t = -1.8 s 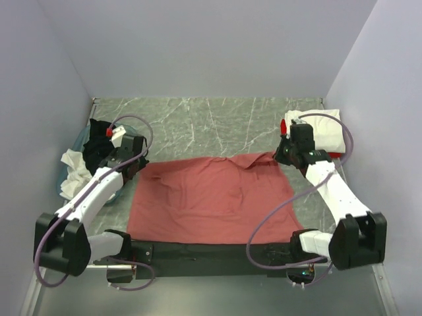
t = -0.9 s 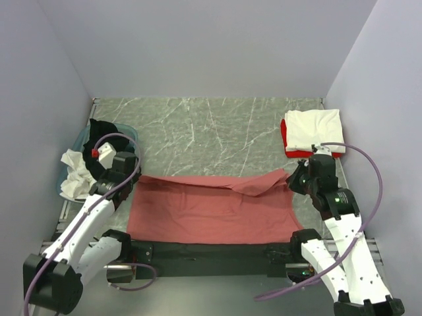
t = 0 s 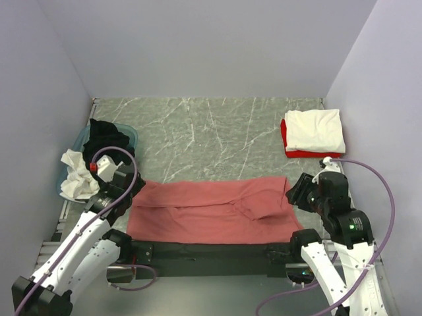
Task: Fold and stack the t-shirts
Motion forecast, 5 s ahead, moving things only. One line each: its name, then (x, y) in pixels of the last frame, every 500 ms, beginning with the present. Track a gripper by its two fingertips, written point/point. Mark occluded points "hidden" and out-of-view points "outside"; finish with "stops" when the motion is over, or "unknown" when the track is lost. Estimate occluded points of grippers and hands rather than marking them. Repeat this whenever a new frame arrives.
robot's left gripper: (129, 187)/(139, 178) (144, 183)/(157, 174) (172, 175)/(188, 170) (176, 178)/(192, 172) (175, 179)/(192, 174) (175, 179)/(192, 174) (173, 182)/(190, 177) (173, 182)/(191, 177) (170, 189)/(188, 185) (169, 191)/(187, 186) (160, 191)/(178, 184)
robot's right gripper: (287, 193)/(297, 196) (281, 192)/(292, 196) (251, 199)/(261, 200) (240, 213)/(248, 212) (242, 213)/(252, 213) (250, 213)/(250, 213) (239, 218)/(239, 218) (231, 221)/(245, 218) (258, 180)/(273, 185) (273, 178)/(287, 185) (274, 183)/(285, 188)

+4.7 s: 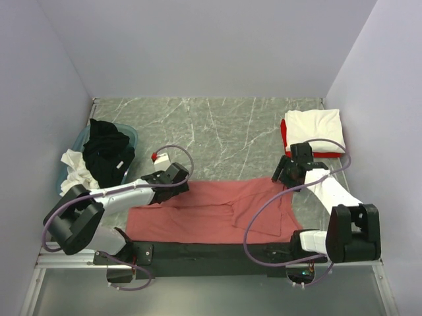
robot's left gripper: (164, 191)/(182, 185) (157, 190)/(175, 183) (153, 188)/(170, 180) (148, 186)/(165, 177) (141, 183)/(153, 176) (145, 183)/(152, 179) (148, 182)/(148, 182) (146, 180)/(146, 180) (140, 175)/(153, 168) (167, 183)/(183, 179) (170, 196)/(186, 191)
robot's right gripper: (274, 180)/(287, 187) (280, 185)/(281, 186) (285, 186)/(285, 186) (289, 186)/(289, 186) (289, 186)/(289, 186) (289, 185)/(289, 185) (289, 185)/(289, 185) (289, 185)/(289, 185) (286, 180)/(296, 185) (266, 175)/(279, 179) (254, 186)/(267, 189)

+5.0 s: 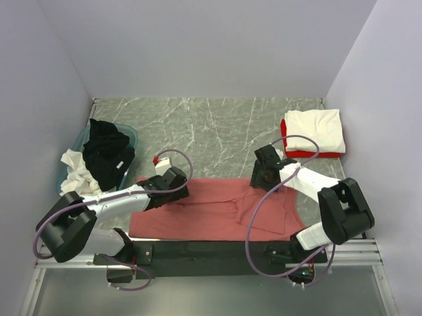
salmon pink t-shirt: (216, 209) (218, 203) (217, 203) (216, 203) (213, 201) (210, 197) (209, 192) (210, 192) (211, 191) (211, 188) (209, 172)
robot's left gripper: (170, 196)/(186, 191) (172, 202)/(186, 197) (177, 214)/(191, 209) (172, 212)/(188, 208) (173, 214)/(189, 210) (184, 216)/(198, 213) (201, 220)/(215, 218) (196, 200)/(213, 197) (194, 173)/(211, 171) (197, 164)/(213, 162) (198, 148)/(212, 144)
robot's right gripper: (253, 185)/(266, 189) (245, 169)/(257, 172) (229, 146)/(242, 148) (244, 162)/(257, 164) (248, 182)/(261, 184) (231, 159)/(243, 161) (217, 144)/(228, 147) (227, 153)/(239, 154) (225, 165)/(238, 166) (221, 159)/(233, 160) (219, 144)/(230, 146)

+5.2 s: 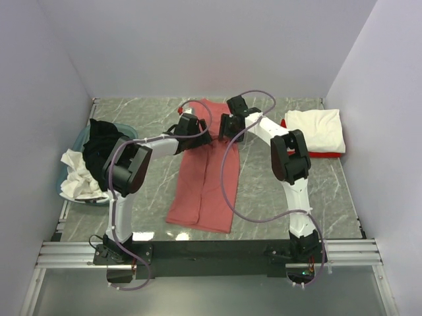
robot's left gripper: (197, 144)/(211, 140) (198, 139)/(211, 134) (190, 143)/(205, 140) (171, 188)/(187, 185) (162, 204)/(179, 200) (162, 213)/(176, 210) (165, 214)/(171, 213) (174, 214)/(177, 214) (179, 216)/(179, 216) (185, 227)/(185, 227) (173, 227)/(186, 226)
robot's right gripper: (220, 139)/(231, 142) (221, 132)/(232, 134) (227, 134)/(241, 136) (233, 195)/(247, 194) (227, 210)/(241, 209) (221, 218)/(235, 217) (221, 220)/(233, 219) (225, 221)/(231, 220) (230, 221)/(230, 221) (237, 220)/(237, 220) (241, 221)/(241, 221)

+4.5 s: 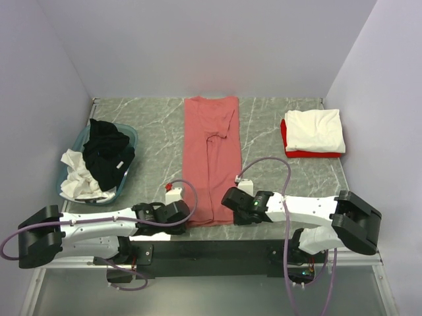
salmon pink t-shirt: (212, 162) (212, 162) (212, 162) (212, 162) (212, 162) (211, 162) (210, 161) (211, 155) (210, 148) (210, 144) (210, 140)
robot's left gripper: (185, 228)/(185, 228) (173, 227)/(186, 225) (172, 224)/(185, 222) (179, 222)/(186, 221) (183, 223)/(183, 223) (184, 230)/(184, 230) (188, 218)/(188, 218) (188, 194)/(188, 194) (187, 167)/(187, 167) (186, 150)/(186, 150) (185, 146)/(185, 146)
robot's right gripper: (238, 220)/(238, 220) (241, 221)/(241, 221) (241, 221)/(241, 221) (241, 221)/(241, 221) (240, 221)/(240, 221) (238, 227)/(238, 227) (240, 219)/(240, 219) (237, 192)/(237, 192) (234, 167)/(234, 167) (235, 152)/(235, 152) (235, 145)/(235, 145)

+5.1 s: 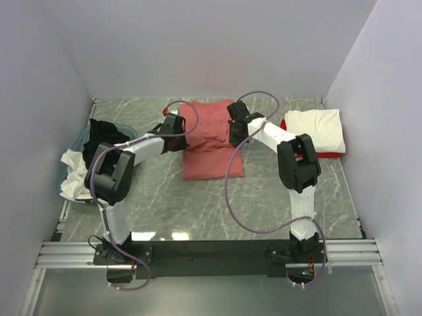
salmon pink t-shirt: (210, 140) (210, 140) (210, 140) (210, 146) (208, 156) (206, 172) (205, 176) (204, 179) stops
robot's left gripper: (185, 146)/(185, 146) (174, 138)/(184, 135) (202, 160)/(214, 160) (204, 172)/(216, 172) (202, 190)/(214, 191) (200, 211)/(213, 211) (190, 217)/(207, 218) (177, 212)/(197, 210) (162, 223)/(182, 220) (162, 224)/(181, 220) (163, 226)/(178, 222)
robot's right gripper: (235, 145)/(235, 145) (230, 141)/(240, 142) (229, 140)/(239, 140) (224, 151)/(233, 151) (207, 167)/(216, 165) (210, 162)/(219, 161) (230, 167)/(240, 166) (229, 201)/(239, 199) (225, 217)/(236, 215) (226, 223)/(238, 222) (227, 223)/(235, 222)

